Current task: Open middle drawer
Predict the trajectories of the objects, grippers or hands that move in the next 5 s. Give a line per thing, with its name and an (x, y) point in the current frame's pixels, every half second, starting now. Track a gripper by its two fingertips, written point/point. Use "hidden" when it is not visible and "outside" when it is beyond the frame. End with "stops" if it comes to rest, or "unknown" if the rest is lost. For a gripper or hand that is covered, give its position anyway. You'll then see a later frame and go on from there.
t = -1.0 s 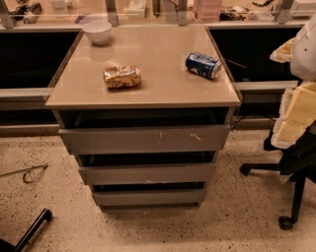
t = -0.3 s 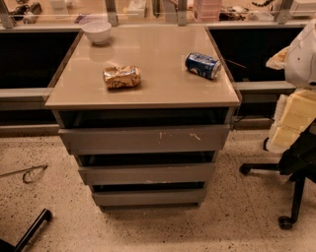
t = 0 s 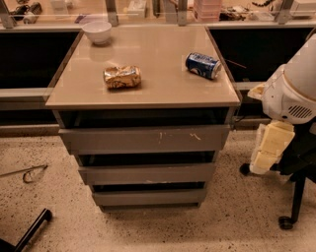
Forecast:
robot gripper: (248, 94)/(257, 171) (247, 101)/(252, 174) (241, 123)/(238, 182) (235, 126)/(223, 180) (234, 122)/(221, 175) (215, 138)/(204, 186) (197, 154)/(188, 196) (195, 158)/(186, 200) (190, 172)/(178, 211) (190, 169)/(178, 209) (191, 162)/(176, 204)

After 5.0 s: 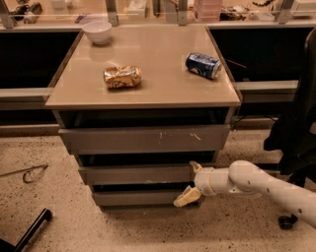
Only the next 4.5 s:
gray drawer: (147, 171) (147, 171) (147, 171) (147, 171) (147, 172) (147, 174) (147, 175) (147, 177) (147, 182) (147, 185)
robot gripper: (191, 162)/(176, 204) (186, 156)/(171, 197) (177, 155)/(166, 193) (176, 155)/(166, 193) (176, 157)/(167, 196) (177, 160)/(168, 199) (177, 162)/(167, 202) (178, 167)/(168, 209) (179, 178)/(170, 223) (179, 184)/(170, 230)

